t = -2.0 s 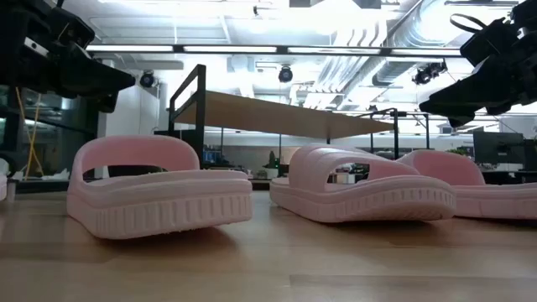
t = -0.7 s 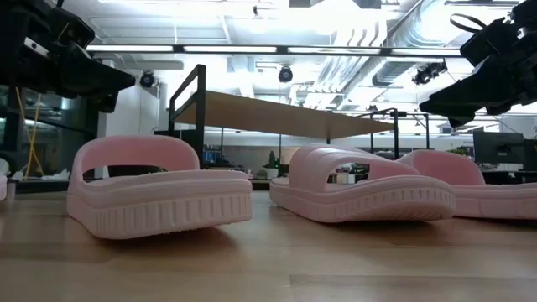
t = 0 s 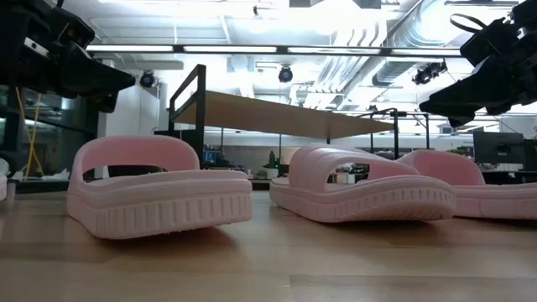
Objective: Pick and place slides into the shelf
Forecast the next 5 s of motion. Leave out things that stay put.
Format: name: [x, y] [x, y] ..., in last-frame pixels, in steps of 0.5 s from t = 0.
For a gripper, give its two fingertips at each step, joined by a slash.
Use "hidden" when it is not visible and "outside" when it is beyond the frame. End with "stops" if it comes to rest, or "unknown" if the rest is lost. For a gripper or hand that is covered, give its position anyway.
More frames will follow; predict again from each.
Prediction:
robot's left gripper: [135, 71]/[133, 69] [135, 71]/[133, 69] [135, 71]/[133, 69] [135, 71]/[133, 69] [135, 71]/[134, 69] [139, 64]/[136, 60] outside outside outside outside outside
robot's right gripper: [427, 100]/[418, 107] [427, 101]/[418, 107] [427, 100]/[418, 107] [428, 101]/[418, 107] [427, 101]/[418, 106] [421, 101]/[414, 106] [417, 69]/[410, 76] [422, 16]/[416, 21] outside/[411, 2] outside outside

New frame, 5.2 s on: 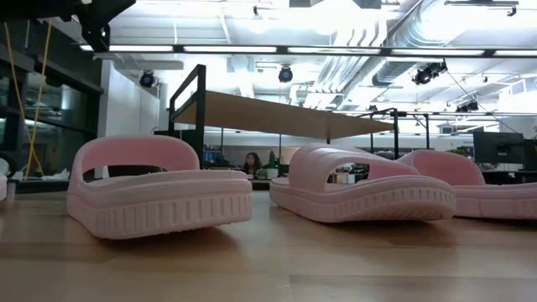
pink slide sandal: [472, 187] [472, 187] [472, 187] [472, 187] [472, 187] [472, 187] [472, 187] [471, 185] [464, 169] [457, 144] [456, 107]
robot's right gripper: outside [436, 77]/[421, 63] [461, 131]/[441, 113] [458, 145]/[439, 124] [455, 167]/[438, 144] [428, 184]/[415, 162] [420, 184]/[412, 165] [416, 175]/[415, 173] [414, 158]/[414, 158] [420, 141]/[420, 141] [422, 105]/[422, 105]

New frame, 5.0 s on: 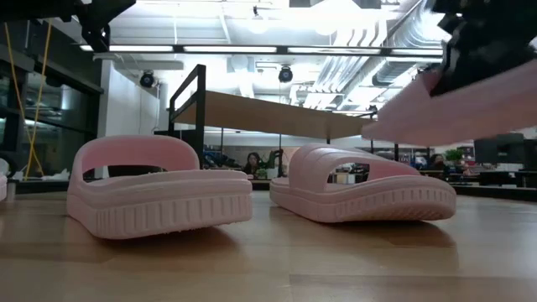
pink slide sandal: [456, 107] [448, 72] [430, 57] [406, 55] [382, 67] [360, 88] [353, 104] [352, 108] stops
robot's right gripper: [422, 105]/[422, 105] [408, 68]/[408, 68] [396, 56]/[396, 56] [373, 52]/[373, 52] [354, 66]/[354, 66] [334, 85]/[334, 85] [329, 106]/[329, 106] [329, 106]/[329, 106] [330, 105]/[330, 105] [331, 106]/[330, 105] [333, 109]/[332, 104]

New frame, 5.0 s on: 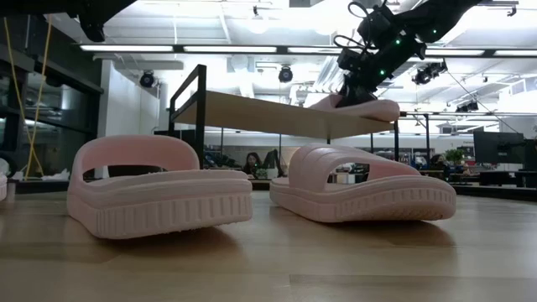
robot's left gripper: outside outside outside outside outside outside outside outside [133, 1]/outside outside outside
robot's right gripper: [333, 109]/[332, 104] [333, 110]/[332, 104] [335, 113]/[334, 106] [337, 115]/[336, 109] [341, 99]/[341, 94] [342, 100]/[340, 96] [335, 93]/[332, 91] [329, 73]/[324, 74] [335, 53]/[326, 59] [333, 56]/[325, 60] [339, 62]/[330, 66]

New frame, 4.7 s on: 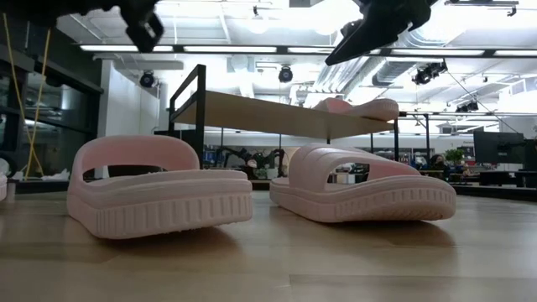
pink slide sandal: [155, 189] [155, 189] [155, 189] [155, 189] [155, 189] [155, 189] [155, 189] [155, 189] [148, 188] [129, 187] [106, 182]
robot's left gripper: outside outside outside outside outside [157, 19]/[148, 12] [145, 59]/[135, 62] [136, 92]/[124, 105] [149, 108]/[141, 125] [138, 136]/[131, 157] [138, 140]/[135, 150]
robot's right gripper: [335, 58]/[326, 62] [340, 64]/[332, 68] [339, 63]/[331, 68] [341, 59]/[333, 66] [342, 50]/[334, 57] [343, 47]/[335, 54] stops

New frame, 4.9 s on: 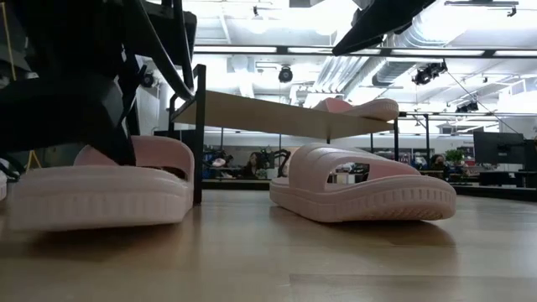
pink slide sandal: [107, 187] [98, 146] [99, 100] [137, 55] [174, 35] [198, 26] [215, 19] [232, 12] [239, 10] [241, 9] [248, 5]
robot's left gripper: [139, 138]/[135, 152] [135, 142]/[134, 143] [150, 87]/[149, 87] [171, 57]/[171, 57] [188, 3]/[188, 3] [207, 19]/[207, 19] outside outside outside outside outside
robot's right gripper: [341, 45]/[333, 52] [341, 45]/[333, 52] [341, 45]/[333, 52] [343, 46]/[336, 49] [345, 36]/[339, 35] outside/[337, 1] outside outside outside outside outside

